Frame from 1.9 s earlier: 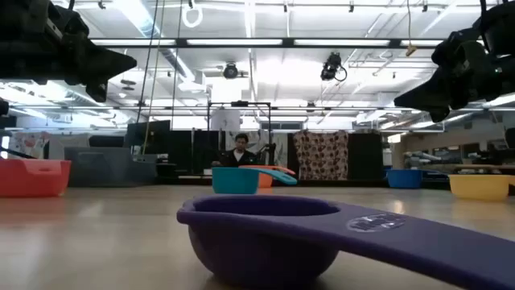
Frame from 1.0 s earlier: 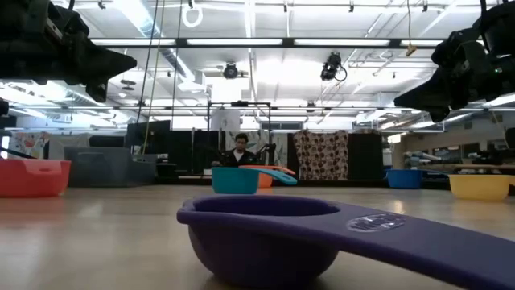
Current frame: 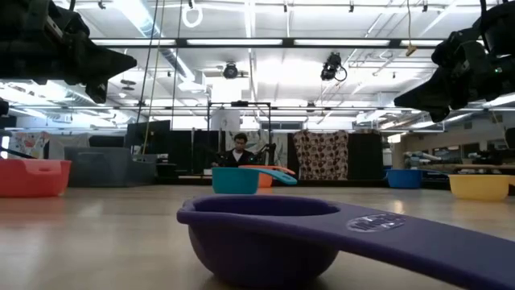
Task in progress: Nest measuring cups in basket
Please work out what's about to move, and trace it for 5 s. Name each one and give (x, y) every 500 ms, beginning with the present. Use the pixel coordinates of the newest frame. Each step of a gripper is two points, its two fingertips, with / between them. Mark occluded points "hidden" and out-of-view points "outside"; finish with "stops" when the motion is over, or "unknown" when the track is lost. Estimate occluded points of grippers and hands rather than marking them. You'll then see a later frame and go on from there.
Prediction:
robot's left gripper: (137, 65)/(136, 65) (137, 65)/(137, 65) (145, 36)/(145, 36) (183, 14)/(183, 14) (178, 16)/(178, 16) (178, 16)/(179, 16) (177, 17)/(180, 15) (190, 35)/(195, 31) (219, 83)/(226, 81) (249, 122)/(251, 122) (253, 142)/(254, 144)
robot's right gripper: (393, 103)/(393, 104) (393, 103)/(393, 104) (393, 103)/(393, 104) (393, 101)/(393, 102) (388, 63)/(388, 64) (389, 50)/(389, 51) (388, 47)/(389, 51) (385, 31)/(388, 37) outside/(381, 4) outside outside

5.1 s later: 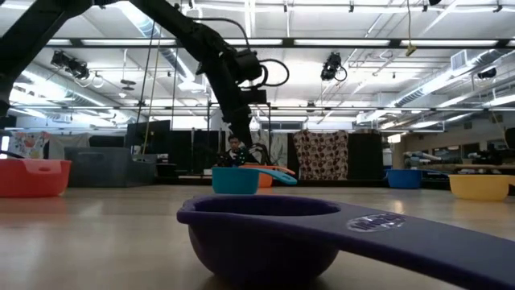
robot's left gripper: (251, 148)/(252, 149) (254, 160)/(254, 162) (255, 160)/(254, 162) (252, 166)/(252, 168) (248, 180)/(247, 181) (243, 175)/(243, 175) (259, 175)/(259, 175) (258, 178)/(258, 177) (257, 174)/(258, 171) (263, 123)/(266, 118) (263, 53)/(267, 46)
robot's right gripper: outside outside outside outside outside outside outside/(381, 3) outside/(381, 5) outside/(382, 5) (382, 18)/(387, 22) (383, 69)/(391, 72)

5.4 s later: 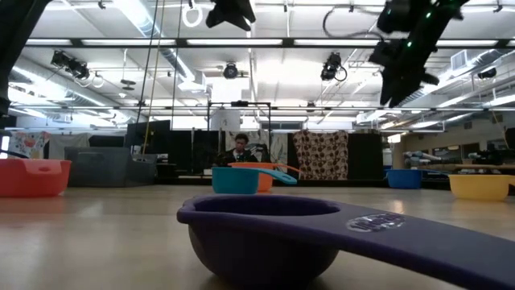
blue measuring cup: (408, 178) (408, 178) (412, 177) (418, 175) (418, 177) (418, 178) (416, 174) (403, 165) (366, 151) (319, 146) (272, 140)
robot's left gripper: (250, 31)/(254, 24) (249, 30)/(253, 23) (249, 30)/(254, 23) (249, 30)/(254, 23) (249, 30)/(254, 23) (249, 30)/(254, 23) (249, 30)/(254, 23) (249, 30)/(254, 23) (239, 30)/(243, 23) (208, 5)/outside (193, 4)/outside
robot's right gripper: (379, 108)/(388, 110) (387, 148)/(396, 148) (395, 173)/(403, 171) (398, 173)/(404, 170) (395, 173)/(401, 171) (398, 173)/(401, 172) (400, 173)/(400, 173) (395, 160)/(395, 160) (343, 127)/(343, 127) (289, 107)/(290, 107) (255, 123)/(255, 123)

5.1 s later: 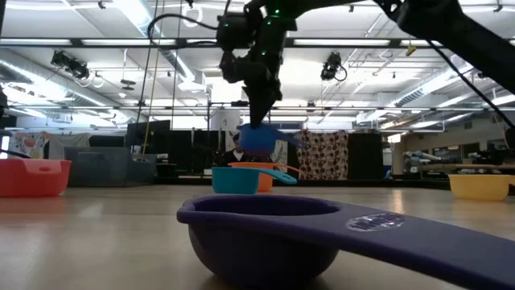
blue measuring cup: (263, 139) (264, 154) (264, 167) (264, 172) stops
robot's left gripper: (193, 4)/outside (192, 4)/outside (192, 4)/outside (189, 6)/(193, 1) outside outside (83, 40)/(96, 36) (67, 101)/(84, 99) (59, 135)/(77, 134) outside (7, 126)/(3, 124)
robot's right gripper: (254, 129)/(254, 129) (255, 148)/(255, 148) (256, 154)/(257, 154) (254, 133)/(254, 134) (276, 56)/(276, 59) outside outside stops

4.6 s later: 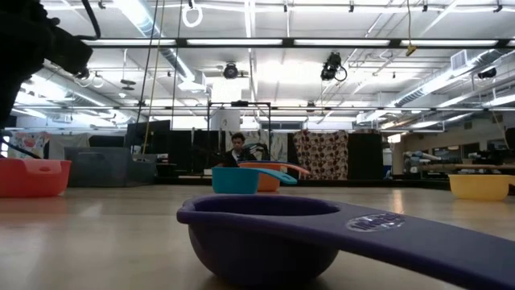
red measuring cup: (31, 177) (31, 177) (31, 177) (31, 177) (31, 177) (31, 177) (36, 171) (109, 132) (210, 96) (258, 123) (261, 143)
robot's left gripper: outside (8, 126)/(2, 124) (14, 126)/outside (22, 126)/outside outside (6, 156)/outside outside (121, 112)/(121, 112) (220, 92)/(221, 92) (262, 123)/(262, 123) (261, 147)/(261, 147)

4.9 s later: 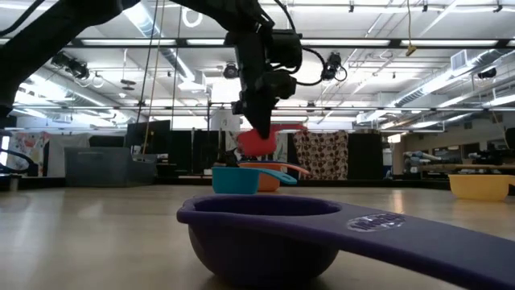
red measuring cup: (262, 141) (259, 153) (259, 164) stops
teal measuring cup: (243, 180) (243, 180) (243, 180) (243, 180) (243, 180) (243, 180) (243, 180) (243, 180) (243, 180) (243, 180) (263, 180)
robot's left gripper: (264, 141)/(264, 141) (258, 155)/(259, 155) (254, 152)/(258, 150) (257, 103)/(261, 100) (220, 34)/(224, 28) outside (195, 29)/(194, 22) (213, 107)/(207, 104) (224, 140)/(214, 140) (223, 168)/(213, 170) (237, 167)/(228, 169)
robot's right gripper: outside outside outside outside outside (353, 2)/(351, 9) (353, 8)/(351, 15) (353, 15)/(350, 20) (352, 21)/(350, 25) stops

